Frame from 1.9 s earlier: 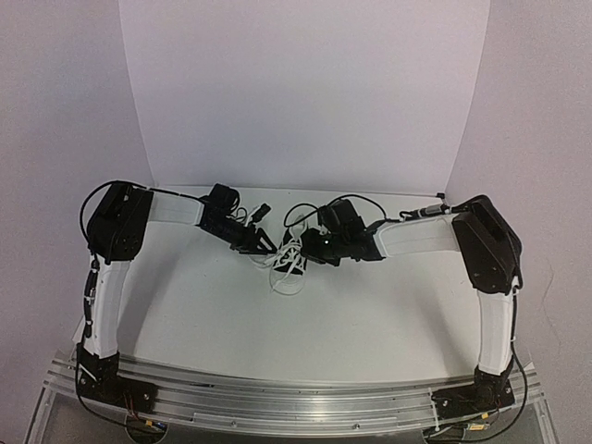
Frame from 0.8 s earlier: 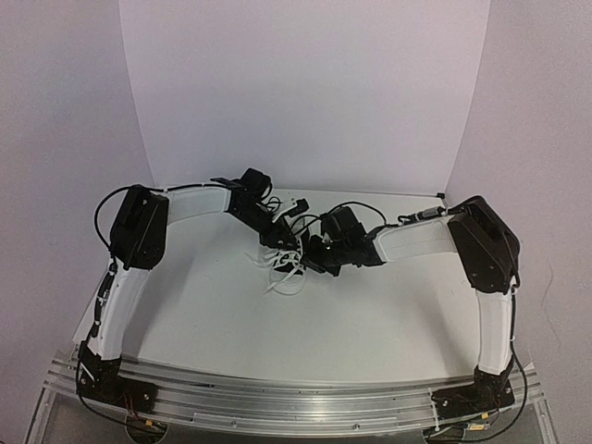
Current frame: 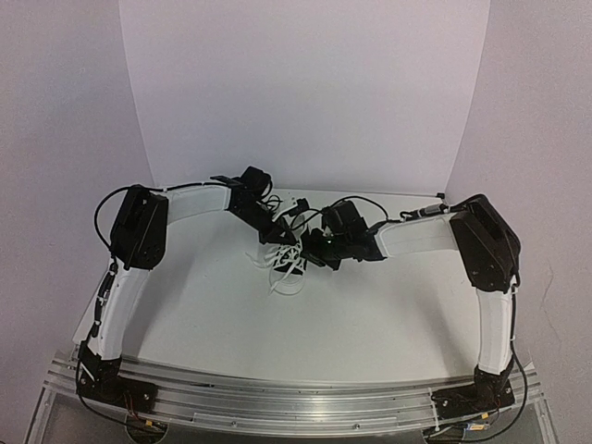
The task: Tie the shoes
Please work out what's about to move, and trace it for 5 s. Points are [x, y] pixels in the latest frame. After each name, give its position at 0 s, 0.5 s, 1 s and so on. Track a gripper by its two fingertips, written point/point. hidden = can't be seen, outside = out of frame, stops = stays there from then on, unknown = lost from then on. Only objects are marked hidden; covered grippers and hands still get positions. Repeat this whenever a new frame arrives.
white shoelace: [283, 259] [283, 258] [282, 257] [279, 257] [275, 254] stops
robot's left gripper: [295, 243]/[295, 243] [294, 240]/[294, 240] [295, 238]/[295, 238] [293, 246]/[293, 246] [290, 242]/[290, 242] [287, 236]/[287, 236] [283, 230]/[283, 230] [283, 227]/[283, 227] [281, 228]/[283, 230] [274, 231]/[275, 240] [276, 236]/[277, 246]
robot's right gripper: [302, 254]/[302, 255] [300, 253]/[300, 253] [298, 251]/[299, 251] [296, 245]/[296, 245] [292, 240]/[293, 240] [289, 238]/[289, 238] [286, 237]/[286, 237] [285, 240]/[285, 240] [282, 244]/[283, 244] stops

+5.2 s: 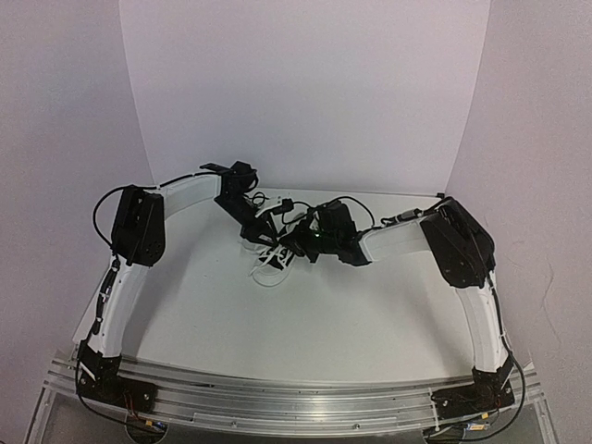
robot's right gripper: [280, 241]/[280, 241] [280, 242]/[280, 242] [282, 243]/[289, 250] [292, 223]/[297, 228] [285, 230]/[289, 229] [282, 237]/[287, 235] [283, 238]/[286, 237] [281, 238]/[287, 235] [281, 237]/[286, 234] [281, 241]/[287, 237] [277, 245]/[277, 245]

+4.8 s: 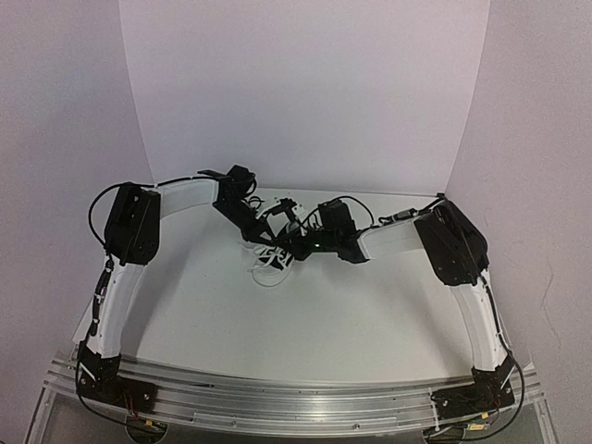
robot's left gripper: [276, 244]/[276, 244] [274, 242]/[276, 247] [276, 223]/[277, 231] [279, 235]/[279, 240] [276, 240]/[275, 246] [270, 233]/[273, 237] [255, 232]/[266, 230] [260, 241]/[271, 237] [262, 247]/[271, 244] [268, 253]/[270, 252] [269, 252]/[269, 252]

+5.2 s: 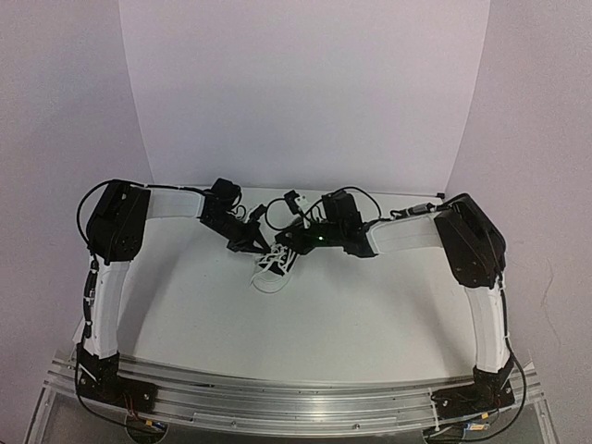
robot's left gripper: [269, 252]/[269, 252] [270, 251]/[270, 251] [270, 251]/[270, 251] [271, 250]/[271, 250] [271, 250]/[272, 250] [267, 240]/[275, 238] [265, 243]/[272, 245] [265, 233]/[270, 238] [259, 254]/[263, 259] [259, 259]/[262, 262] [262, 259]/[262, 259]
robot's right gripper: [276, 239]/[280, 237] [274, 247]/[276, 246] [275, 251]/[278, 249] [275, 252]/[279, 249] [278, 251]/[278, 251] [279, 248]/[279, 248] [282, 238]/[282, 238] [282, 244]/[282, 244] [278, 248]/[281, 247] [275, 253]/[279, 251] [273, 256]/[278, 253]

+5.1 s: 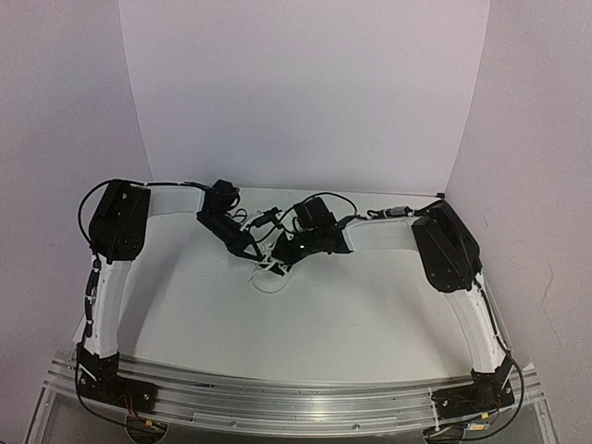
white shoelace: [271, 263] [272, 261] [277, 252] [280, 249] [281, 252] [282, 251] [282, 251] [281, 252] [282, 252] [283, 253] [287, 253]
robot's left gripper: [261, 259]/[261, 259] [261, 259]/[261, 259] [261, 259]/[261, 259] [260, 259]/[260, 259] [260, 253]/[260, 253] [262, 253]/[262, 253] [262, 253]/[262, 253] [263, 253]/[263, 253] [259, 252]/[259, 252] [259, 238]/[259, 238] [266, 244]/[266, 244]
robot's right gripper: [274, 255]/[277, 253] [277, 251]/[277, 251] [283, 228]/[283, 228] [301, 232]/[301, 232] [306, 243]/[313, 244] [298, 231]/[313, 240] [297, 234]/[307, 245] [295, 243]/[301, 250] [300, 248]/[301, 248] [306, 247]/[306, 247] [306, 247]/[309, 250]

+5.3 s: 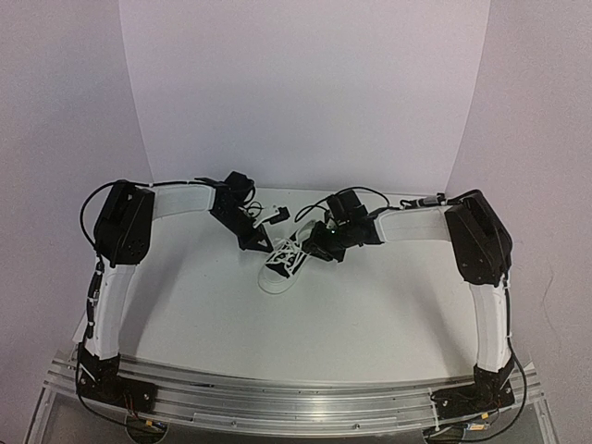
robot's left gripper: [270, 250]/[270, 250] [271, 250]/[271, 250] [271, 250]/[271, 250] [270, 251]/[270, 251] [270, 251]/[270, 251] [269, 248]/[269, 248] [264, 246]/[264, 246] [264, 246]/[264, 246] [263, 260]/[264, 265] [281, 277]/[283, 284] [254, 240]/[261, 252]
robot's right gripper: [303, 249]/[309, 253] [304, 252]/[308, 255] [306, 254]/[308, 256] [305, 254]/[310, 258] [308, 254]/[309, 255] [309, 255]/[309, 255] [324, 270]/[324, 270] [323, 271]/[323, 271] [314, 245]/[322, 251] [307, 235]/[311, 238] [349, 229]/[362, 236]

